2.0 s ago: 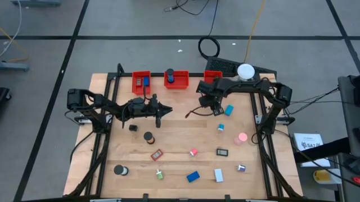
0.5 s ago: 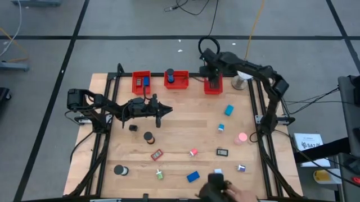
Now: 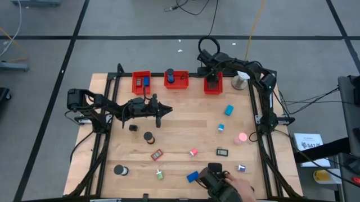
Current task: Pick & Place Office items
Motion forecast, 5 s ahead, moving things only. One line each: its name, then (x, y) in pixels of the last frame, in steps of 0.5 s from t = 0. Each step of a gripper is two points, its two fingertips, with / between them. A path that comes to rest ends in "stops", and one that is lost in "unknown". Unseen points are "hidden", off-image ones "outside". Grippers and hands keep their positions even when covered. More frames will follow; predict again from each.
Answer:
robot's left gripper: (172, 108)/(173, 110) (172, 108)/(173, 110) (172, 108)/(173, 110) (172, 108)/(173, 110) (173, 108)/(173, 110) (175, 104)/(175, 104) (175, 104)/(175, 104) (180, 110)/(180, 111) (182, 120)/(182, 121) (177, 135)/(177, 136) (170, 146)/(170, 147)
robot's right gripper: (209, 80)/(209, 76) (209, 80)/(209, 76) (210, 79)/(210, 74) (208, 74)/(209, 70) (205, 89)/(205, 88) (205, 93)/(205, 93) (205, 96)/(205, 96) (201, 104)/(201, 104) (201, 100)/(201, 100) (202, 108)/(202, 108) (202, 121)/(202, 121)

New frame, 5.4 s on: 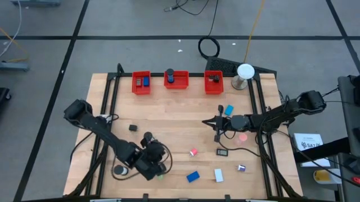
robot's left gripper: (165, 151)/(165, 152) (155, 148)/(160, 152) (153, 149)/(160, 156) (156, 153)/(160, 156) (161, 147)/(164, 151) (150, 106)/(155, 108) (143, 89)/(148, 90) (142, 81)/(146, 81) (142, 86)/(146, 85) (143, 88)/(148, 88) (142, 87)/(148, 88)

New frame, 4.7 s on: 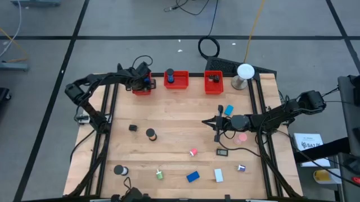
small blue and white bottle: (220, 128) (220, 128) (220, 128) (220, 128) hidden hidden hidden hidden hidden (180, 119) (181, 118)
robot's left gripper: (142, 89)/(149, 88) (147, 88)/(150, 90) (153, 91)/(154, 92) (164, 105)/(164, 105) (169, 116)/(169, 116) stops
robot's right gripper: (202, 121)/(202, 121) (202, 121)/(202, 121) (203, 116)/(203, 116) (204, 114)/(204, 114) (213, 116)/(213, 116) (221, 121)/(222, 119) (227, 131)/(222, 124) (222, 131)/(217, 127) (208, 130)/(206, 126) (180, 121)/(181, 117) (179, 122)/(180, 116)

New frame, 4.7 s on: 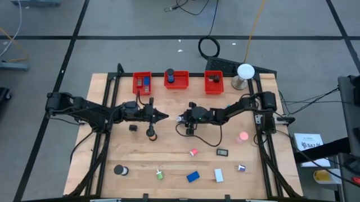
robot's left gripper: (169, 116)/(169, 116) (169, 116)/(169, 116) (158, 110)/(158, 110) stops
robot's right gripper: (178, 121)/(179, 117) (180, 121)/(181, 114) (183, 118)/(184, 112) (187, 115)/(187, 114) (186, 113)/(186, 113) (186, 117)/(186, 115) (183, 119)/(180, 111) (184, 122)/(180, 115) (183, 119)/(181, 114) (184, 107)/(187, 100) (183, 107)/(188, 101)

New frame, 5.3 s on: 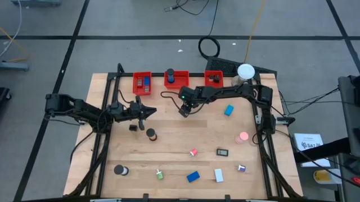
robot's right gripper: (183, 107)/(188, 102) (184, 107)/(187, 104) (191, 93)/(194, 90) (207, 77)/(211, 76) (208, 80)/(212, 80) (208, 82)/(212, 81) (206, 80)/(212, 78) (208, 71)/(211, 69) (210, 76)/(211, 74) (212, 85)/(211, 79) (212, 87)/(212, 81)

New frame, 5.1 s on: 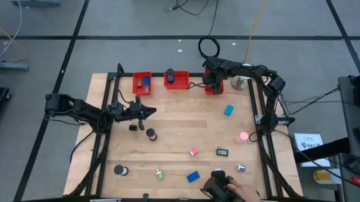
small blue and white bottle: hidden hidden hidden hidden (191, 95) (179, 105) (175, 110) (171, 115) (170, 117) stops
robot's left gripper: (157, 109)/(157, 111) (157, 109)/(157, 111) (157, 109)/(157, 111) (157, 109)/(157, 111) (157, 109)/(157, 111) (157, 110)/(157, 111) (156, 110)/(157, 111) (157, 112)/(157, 112) (162, 113)/(162, 113) (165, 114)/(165, 114) (165, 114)/(166, 114)
robot's right gripper: (212, 86)/(212, 81) (213, 87)/(212, 81) (212, 89)/(212, 84) (209, 82)/(209, 78) (189, 97)/(190, 94) (178, 107)/(179, 103) (175, 112)/(176, 108) (170, 118)/(171, 114) (170, 119)/(171, 116) stops

